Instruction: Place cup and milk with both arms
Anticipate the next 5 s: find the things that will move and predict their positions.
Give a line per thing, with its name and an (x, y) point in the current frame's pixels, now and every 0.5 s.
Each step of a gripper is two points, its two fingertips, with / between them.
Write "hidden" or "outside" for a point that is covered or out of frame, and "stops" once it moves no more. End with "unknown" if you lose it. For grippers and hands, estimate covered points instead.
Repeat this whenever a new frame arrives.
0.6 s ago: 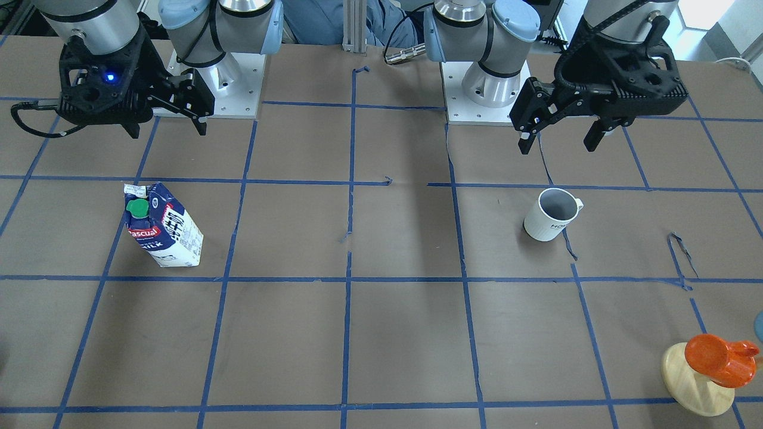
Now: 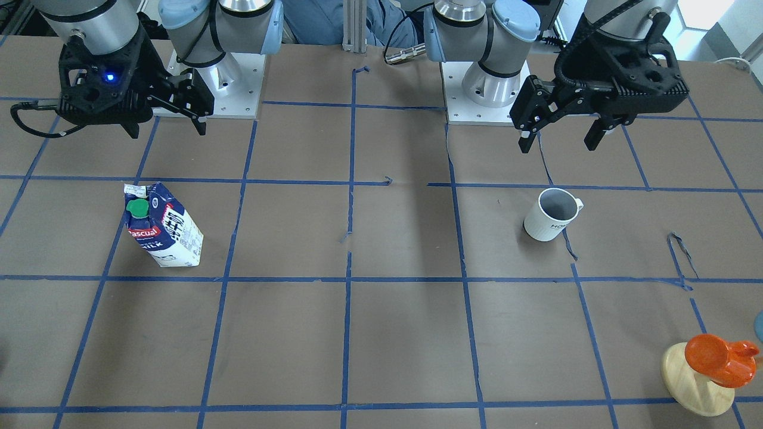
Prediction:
white mug: (552, 214) (552, 214) (552, 214) (552, 214) (552, 214) (552, 214) (552, 214) (552, 214) (552, 214) (552, 214) (530, 217)
robot's left gripper: (584, 147)/(524, 150) (583, 147)/(523, 150) (584, 147)/(525, 150) (582, 143)/(524, 148) (584, 144)/(526, 149) (581, 146)/(523, 150) (573, 161)/(525, 168) (562, 189)/(521, 200) (554, 201)/(520, 207) (539, 207)/(533, 208) (534, 214)/(532, 214)
robot's right gripper: (202, 130)/(140, 132) (200, 130)/(138, 132) (199, 130)/(138, 132) (198, 131)/(137, 132) (192, 135)/(129, 136) (152, 157)/(88, 156) (149, 177)/(88, 177) (160, 192)/(104, 191) (164, 204)/(112, 202) (163, 212)/(112, 211) (160, 213)/(116, 212)

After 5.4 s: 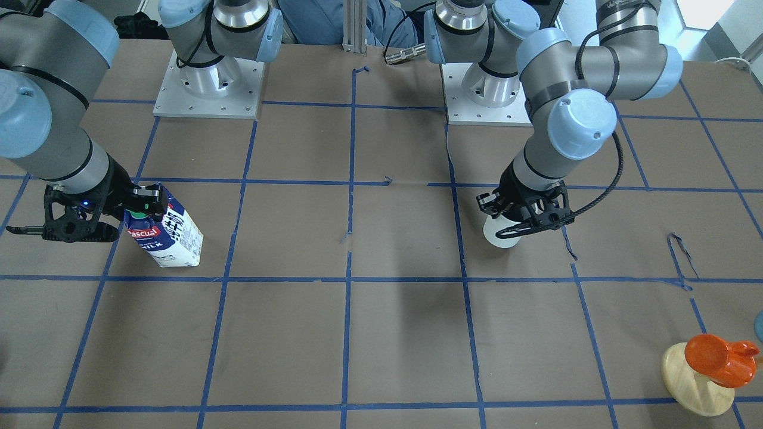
blue and white milk carton: (163, 225) (159, 228) (154, 231) (151, 232) (165, 230) (210, 224) (256, 217) (289, 213) (305, 212) stops
white mug: (508, 220) (454, 219) (400, 218) (361, 218) (347, 219) stops
robot's left gripper: (495, 214)/(494, 214) (432, 210)/(431, 210) (363, 212)/(362, 213) (330, 213)/(328, 214) (346, 212)/(321, 228) (421, 210)/(377, 231) (517, 177)/(462, 184) (535, 165)/(476, 165) (542, 167)/(482, 166) stops
robot's right gripper: (160, 214)/(123, 214) (156, 216)/(134, 216) (147, 218)/(125, 218) (141, 219)/(118, 219) (145, 217)/(123, 216) (194, 211)/(173, 210) (261, 198)/(240, 196) (290, 195)/(270, 194) (304, 198)/(284, 197) (311, 199)/(276, 198) (296, 201)/(245, 198)

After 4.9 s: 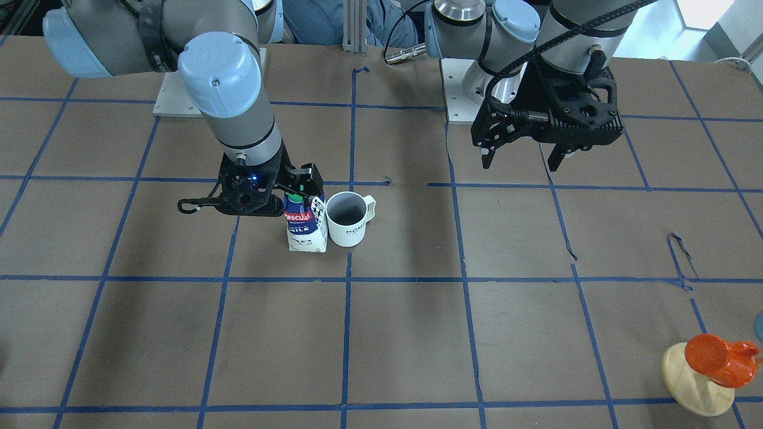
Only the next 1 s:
robot's right gripper: (306, 200)/(257, 198) (256, 194)/(200, 190) (206, 161)/(145, 160)

